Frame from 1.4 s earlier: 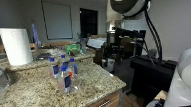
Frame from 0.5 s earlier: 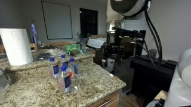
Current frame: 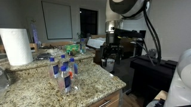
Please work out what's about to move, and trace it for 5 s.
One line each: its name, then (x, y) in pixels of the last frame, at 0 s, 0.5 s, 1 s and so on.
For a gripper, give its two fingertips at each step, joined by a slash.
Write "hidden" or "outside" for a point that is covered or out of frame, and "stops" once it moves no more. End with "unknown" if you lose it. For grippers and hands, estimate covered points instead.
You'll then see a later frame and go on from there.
clear water bottle with blue cap: (65, 80) (65, 80) (65, 80) (65, 80) (65, 80) (64, 81) (65, 80) (71, 68) (84, 52) (99, 51) (110, 56)
gripper: (118, 64)/(106, 66) (102, 56)/(90, 58) (79, 60)/(65, 63) (66, 66)/(52, 69) (67, 64)/(53, 68) (65, 69)/(58, 71) (65, 70)/(59, 72) (70, 60)/(65, 62) (85, 41)/(82, 41) (103, 42)/(100, 43) (114, 49)/(111, 49)

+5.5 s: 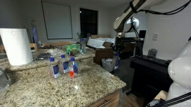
clear water bottle with blue cap: (116, 62) (116, 67) (115, 70) (115, 72) (115, 76) (116, 81) hidden hidden hidden hidden hidden
gripper: (119, 55)/(116, 56) (118, 62)/(115, 62) (116, 65)/(113, 65) (116, 67)/(113, 67) (117, 69)/(114, 68) (119, 71)/(116, 71) (122, 72)/(116, 72) (123, 69)/(115, 70) (116, 53)/(108, 52) (93, 41)/(83, 39) (75, 53)/(63, 54)

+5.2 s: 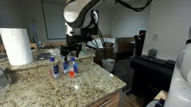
gripper: (77, 57)/(66, 61) (79, 57)/(70, 62) (78, 59)/(68, 63) (77, 58)/(66, 61) (75, 61)/(68, 63) (75, 64)/(63, 67) (74, 65)/(62, 67) (79, 58)/(67, 60) (79, 59)/(68, 60) (82, 59)/(72, 60) (77, 61)/(67, 60)

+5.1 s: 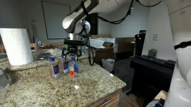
water bottle with red flower label: (74, 68) (74, 68) (76, 67) (81, 58) (95, 54) (110, 57) (112, 63) (113, 69) (115, 73) (115, 74) hidden
gripper: (77, 61)/(66, 60) (76, 61)/(69, 60) (77, 60)/(73, 61) (82, 52)/(78, 53) (96, 47)/(93, 47) (112, 51)/(109, 51) (116, 59)/(113, 59) (115, 64)/(112, 63) (117, 69)/(114, 68) stops

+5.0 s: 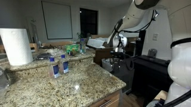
clear water bottle with blue cap: (64, 65) (64, 65) (64, 65) (64, 65) (64, 65) (64, 65) (64, 65) (68, 65) (79, 67) (82, 69) (82, 70)
gripper: (118, 69)/(113, 69) (117, 62)/(109, 61) (96, 47)/(88, 45) (72, 46)/(62, 44) (65, 49)/(55, 50) (69, 50)/(59, 53) (68, 57)/(59, 60) (68, 56)/(63, 57) (73, 51)/(72, 51) (72, 50)/(69, 50) (81, 46)/(72, 47)

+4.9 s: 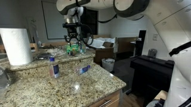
gripper: (79, 46)/(72, 47) (80, 49)/(69, 50) (69, 53)/(58, 54) (64, 54)/(52, 55) (61, 55)/(49, 55) (61, 55)/(49, 56) (55, 60)/(43, 61) (56, 59)/(43, 61) (57, 61)/(45, 63) (62, 59)/(51, 63) (60, 59)/(53, 62)

